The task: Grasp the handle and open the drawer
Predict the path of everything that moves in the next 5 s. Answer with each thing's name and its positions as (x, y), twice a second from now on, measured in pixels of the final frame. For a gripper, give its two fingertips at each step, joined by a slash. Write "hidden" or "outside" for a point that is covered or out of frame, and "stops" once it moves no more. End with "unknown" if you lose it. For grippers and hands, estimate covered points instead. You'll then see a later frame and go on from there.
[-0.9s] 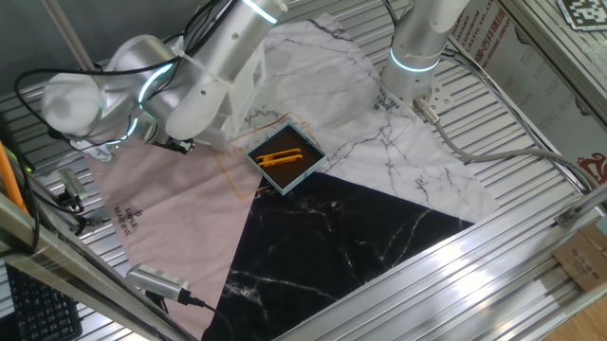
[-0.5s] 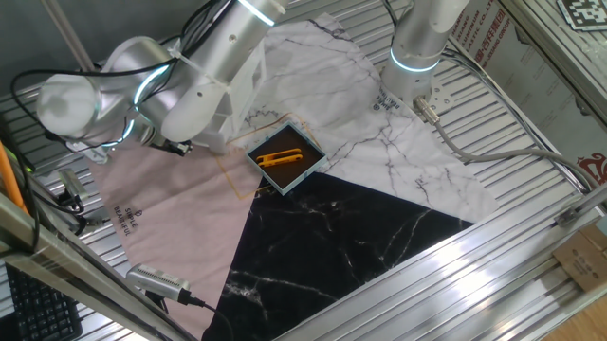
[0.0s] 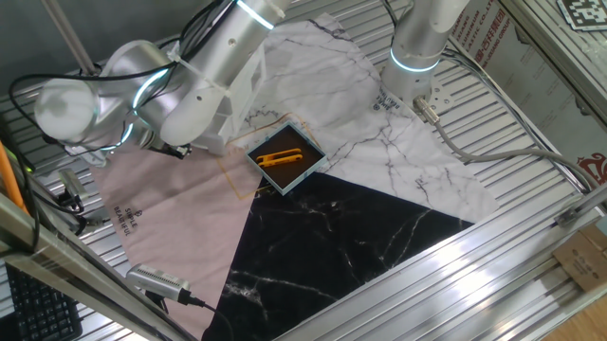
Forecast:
white drawer with black knob: (202, 117) (200, 120) (199, 122) (197, 126) (196, 130) (194, 133) (193, 136) stops
gripper: (185, 150)/(179, 146) (184, 154)/(177, 150) (183, 156)/(177, 152) (181, 159)/(174, 156) (179, 162)/(172, 159) (177, 167)/(170, 163) (175, 170)/(169, 166) (175, 173)/(168, 169) stops

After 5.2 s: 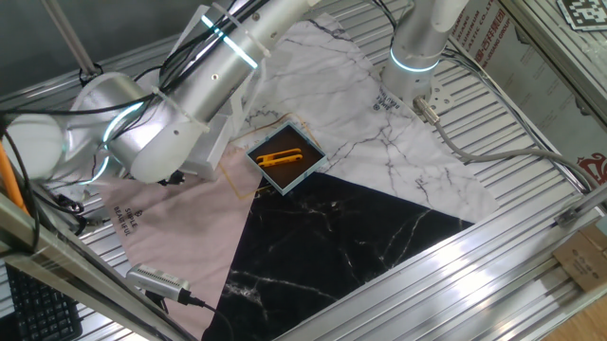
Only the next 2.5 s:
gripper: (179, 177)/(161, 168) (182, 173)/(157, 158) (189, 160)/(163, 144) (205, 141)/(180, 125) (216, 127)/(197, 115) (215, 127)/(196, 116)

